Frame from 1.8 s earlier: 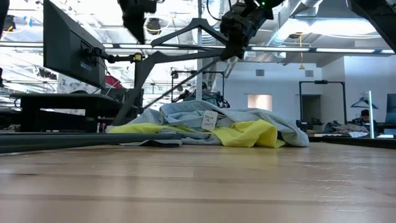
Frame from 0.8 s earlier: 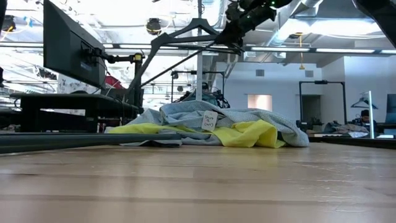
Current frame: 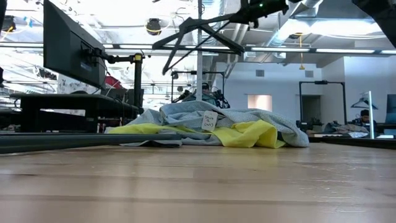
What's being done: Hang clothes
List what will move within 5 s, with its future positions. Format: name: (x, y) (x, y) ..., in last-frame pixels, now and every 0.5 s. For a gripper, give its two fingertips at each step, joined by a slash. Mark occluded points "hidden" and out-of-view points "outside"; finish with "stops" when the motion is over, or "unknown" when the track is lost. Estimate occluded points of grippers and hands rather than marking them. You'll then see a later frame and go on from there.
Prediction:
black clothes hanger: (195, 36) (203, 33) (210, 31) (201, 31) (197, 32) stops
black clothes hanger: (69, 138) (69, 138) (69, 138) (69, 138) (69, 138) (69, 138) (69, 138) (66, 135) (59, 126) (90, 82) (107, 74)
robot's left gripper: outside outside outside outside (150, 23)/(153, 21) (129, 78)/(133, 74) (65, 90)/(68, 86) (67, 125)/(63, 123) (50, 146)/(46, 148) (107, 73)/(106, 74) (134, 64)/(134, 66)
robot's right gripper: (229, 19)/(229, 20) (242, 9)/(243, 9) (249, 10)/(249, 10) (251, 18)/(255, 22) (245, 26)/(249, 36) (228, 70)/(227, 82) (208, 75)/(206, 86) (210, 71)/(206, 85) (210, 72)/(208, 86) (221, 36)/(223, 52) (209, 16)/(210, 36)

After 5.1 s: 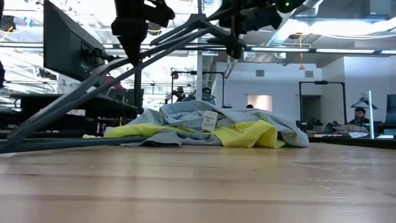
black clothes hanger: (109, 75) (111, 76) (112, 75) (123, 74) (159, 49) (192, 24) (202, 18) (210, 21) (199, 28) stops
robot's left gripper: (137, 64)/(137, 66) (139, 66)/(139, 67) (139, 66)/(139, 67) (146, 49)/(150, 49) outside outside outside outside outside (143, 21)/(150, 13) (74, 87)/(82, 86)
robot's right gripper: (206, 21)/(207, 40) (198, 22)/(199, 41) (192, 32)/(192, 38) (195, 36)/(196, 38) (211, 14)/(211, 16) (234, 6)/(235, 7) (240, 0)/(240, 1) (248, 4)/(249, 5) (250, 27)/(255, 34) (244, 46)/(246, 59) (233, 62)/(231, 81)

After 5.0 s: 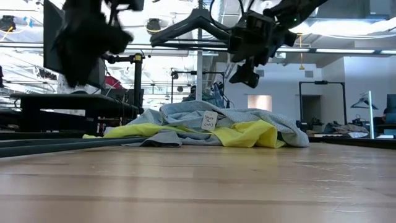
black clothes hanger: (60, 146) (60, 146) (58, 145) (87, 107) (115, 68) (116, 68) (116, 68) (121, 71) (132, 70) (154, 47) (186, 29)
robot's left gripper: (74, 87)/(82, 86) (58, 138)/(63, 141) (56, 145)/(56, 146) (90, 70)/(90, 71) (146, 58)/(146, 59) (154, 54)/(154, 55) (153, 54)/(153, 56) (154, 54)/(153, 56) (155, 47)/(156, 48) outside outside
robot's right gripper: (233, 62)/(231, 81) (233, 61)/(231, 80) (232, 61)/(232, 80) (228, 29)/(229, 50) (219, 27)/(222, 49) (210, 23)/(212, 46) (204, 29)/(206, 46) (206, 36)/(206, 40) (208, 39)/(208, 41) (211, 22)/(211, 25) (231, 9)/(231, 11)

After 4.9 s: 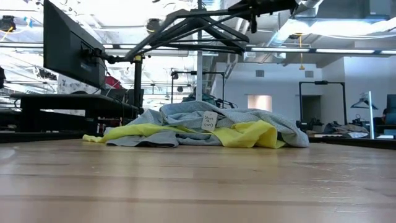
black clothes hanger: (184, 29) (192, 26) (201, 24) (205, 24) (202, 27) stops
robot's left gripper: outside outside outside outside outside outside outside outside outside outside (161, 16)/(161, 10)
robot's right gripper: (227, 10)/(227, 11) (243, 2)/(243, 3) (244, 6)/(244, 7) (244, 7)/(245, 12) (260, 21)/(264, 28) (254, 39)/(254, 42) (266, 54)/(266, 55) (280, 38)/(279, 39) (303, 56)/(303, 57) (320, 54)/(319, 55) (317, 67)/(316, 68)

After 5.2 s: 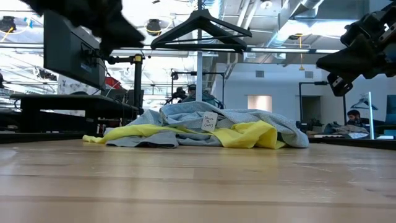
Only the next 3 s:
robot's left gripper: (144, 43)/(145, 38) (111, 64)/(109, 59) (105, 57)/(101, 53) (105, 57)/(101, 55) (105, 58)/(101, 55) (102, 57)/(97, 54) (102, 57)/(97, 54)

